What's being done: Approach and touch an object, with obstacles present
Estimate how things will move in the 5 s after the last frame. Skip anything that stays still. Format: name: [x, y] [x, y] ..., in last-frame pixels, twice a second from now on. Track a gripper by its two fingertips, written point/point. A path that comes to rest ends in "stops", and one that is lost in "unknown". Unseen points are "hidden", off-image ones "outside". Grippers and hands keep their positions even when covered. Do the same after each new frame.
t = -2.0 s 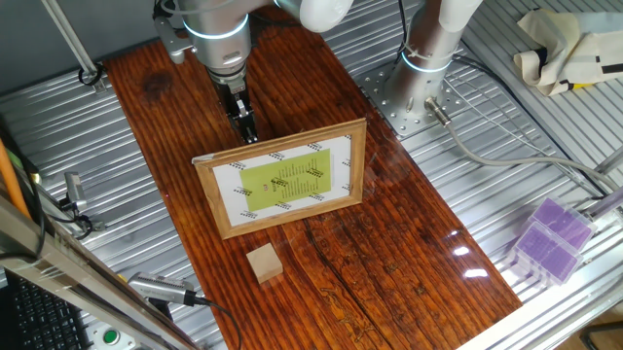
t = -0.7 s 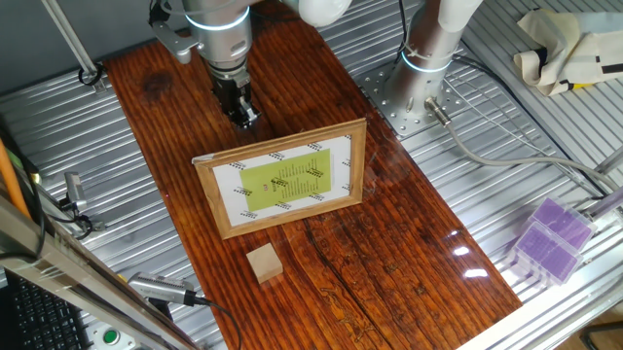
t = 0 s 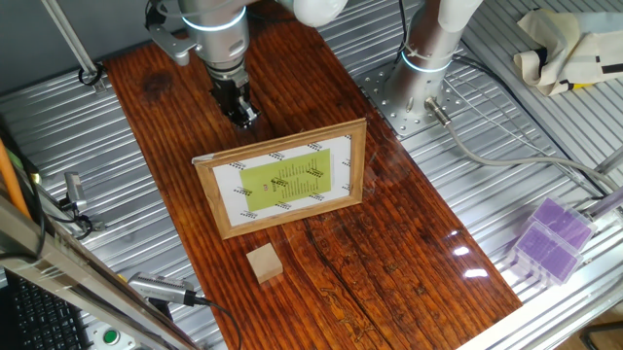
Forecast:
gripper: [241, 129]/[241, 129] [241, 128]/[241, 128] [239, 126]/[239, 126] [239, 121]/[239, 121] [240, 124]/[240, 124] [241, 123]/[241, 123] [241, 123]/[241, 123] [241, 123]/[241, 123] [247, 136]/[247, 136] [246, 160]/[246, 160] [244, 188]/[244, 188]

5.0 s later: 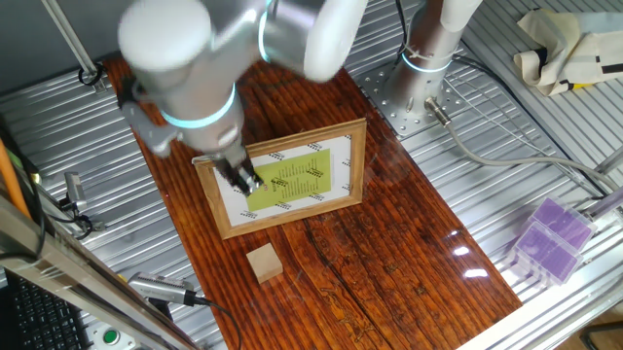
gripper: [244, 188]/[244, 188] [245, 212]/[245, 212] [248, 226]/[248, 226] [252, 232]/[252, 232] [254, 236]/[254, 236] [254, 237]/[254, 237] [255, 236]/[255, 236] [254, 237]/[254, 237] [253, 239]/[253, 239] [254, 244]/[254, 244] [255, 247]/[255, 247]

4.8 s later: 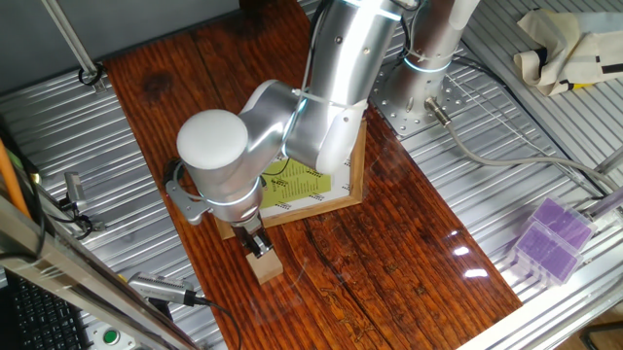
gripper: [255, 247]/[255, 247] [255, 247]/[255, 247] [255, 247]/[255, 247] [253, 243]/[253, 243] [252, 218]/[252, 218] [254, 208]/[254, 208] [254, 208]/[254, 208] [253, 209]/[253, 209] [254, 207]/[254, 207] [242, 169]/[242, 169] [232, 131]/[232, 131]

